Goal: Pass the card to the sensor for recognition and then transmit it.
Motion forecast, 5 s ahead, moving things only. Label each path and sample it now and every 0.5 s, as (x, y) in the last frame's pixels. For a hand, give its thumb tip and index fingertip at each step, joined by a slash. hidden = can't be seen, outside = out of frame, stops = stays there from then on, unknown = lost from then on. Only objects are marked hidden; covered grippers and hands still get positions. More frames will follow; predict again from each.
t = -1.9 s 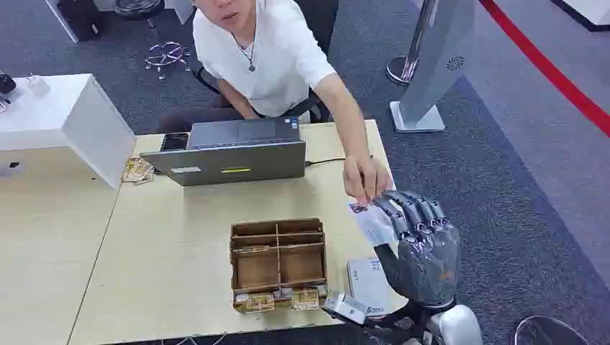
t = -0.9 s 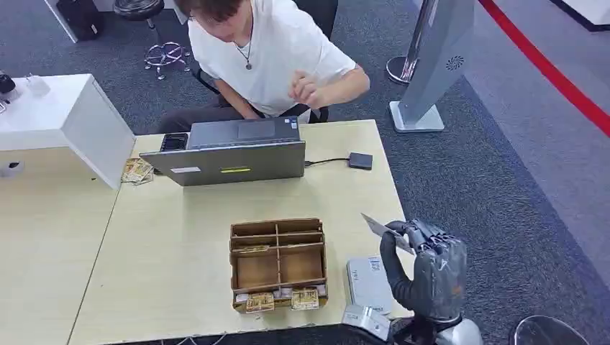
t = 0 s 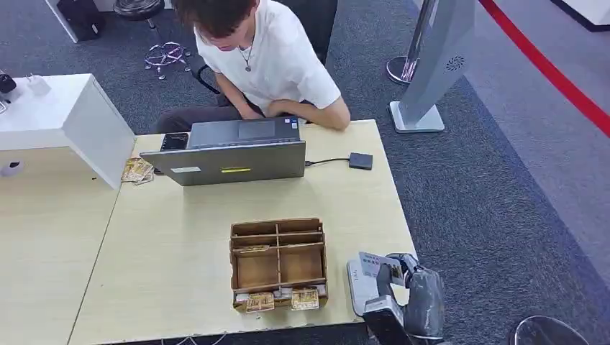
white ID card: (382, 268) (380, 282) (380, 284) (379, 285) (378, 287) (380, 288) (383, 289) (385, 288) (385, 288) (400, 271) (408, 250)
gray robot hand: (385, 267)/(388, 257) (384, 280)/(387, 273) (383, 282)/(386, 274) (383, 283)/(385, 275) (382, 285)/(384, 276) (385, 285)/(387, 276) (388, 285)/(391, 276) (389, 284)/(392, 276) (390, 283)/(393, 275) (402, 269)/(405, 261) (409, 250)/(412, 242)
human hand: (268, 108)/(269, 117) (276, 106)/(276, 116) (276, 105)/(276, 116) (276, 105)/(276, 116) (275, 105)/(275, 116) (277, 103)/(277, 115) (276, 103)/(276, 114) (279, 103)/(277, 114) (277, 104)/(276, 114) (265, 101)/(267, 114) (266, 92)/(267, 105)

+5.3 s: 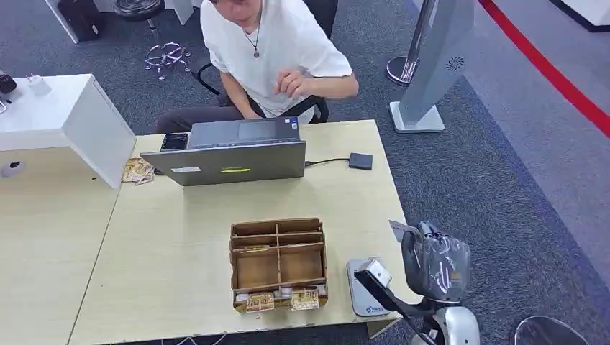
white ID card: (408, 233) (384, 216) (360, 198) (345, 187) hidden hidden hidden hidden hidden hidden hidden
gray robot hand: (408, 234)/(413, 228) (383, 218)/(386, 210) (357, 201)/(359, 192) (336, 202)/(342, 180) (321, 229)/(339, 177) (309, 261)/(318, 196) (303, 273)/(299, 210) (304, 267)/(296, 215) (305, 256)/(297, 221) (304, 255)/(296, 224) (303, 257)/(294, 228)
human hand: (279, 81)/(276, 91) (298, 119)/(301, 128) (317, 157)/(326, 165) (311, 159)/(319, 167) (265, 107)/(266, 117) (259, 94)/(258, 104) (268, 101)/(266, 111) stops

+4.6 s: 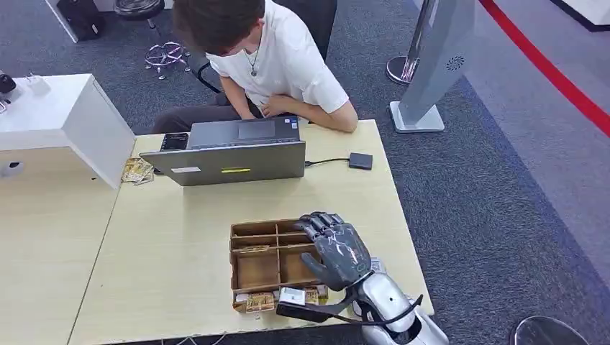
white ID card: hidden hidden hidden hidden hidden hidden hidden hidden (343, 178) (326, 186) (311, 156)
yellow printed card: (301, 245) (301, 245) (301, 245) (301, 245) (302, 244) (301, 243) (301, 241) (307, 231) (316, 219) (331, 195) (329, 187)
gray robot hand: (304, 255)/(295, 224) (303, 258)/(294, 229) (303, 259)/(295, 231) (304, 255)/(298, 228) (305, 250)/(301, 230) (306, 248)/(302, 234) (307, 246)/(304, 234) (314, 241)/(314, 228) (323, 231)/(325, 218) (336, 209)/(336, 194) (328, 217)/(333, 177)
human hand: (267, 101)/(265, 112) (267, 100)/(265, 112) (267, 100)/(265, 112) (266, 98)/(264, 109) (266, 96)/(264, 108) (264, 95)/(262, 108) (255, 94)/(253, 107) (304, 135)/(301, 148) (360, 181)/(352, 197) (344, 177)/(329, 206) (317, 151)/(314, 168)

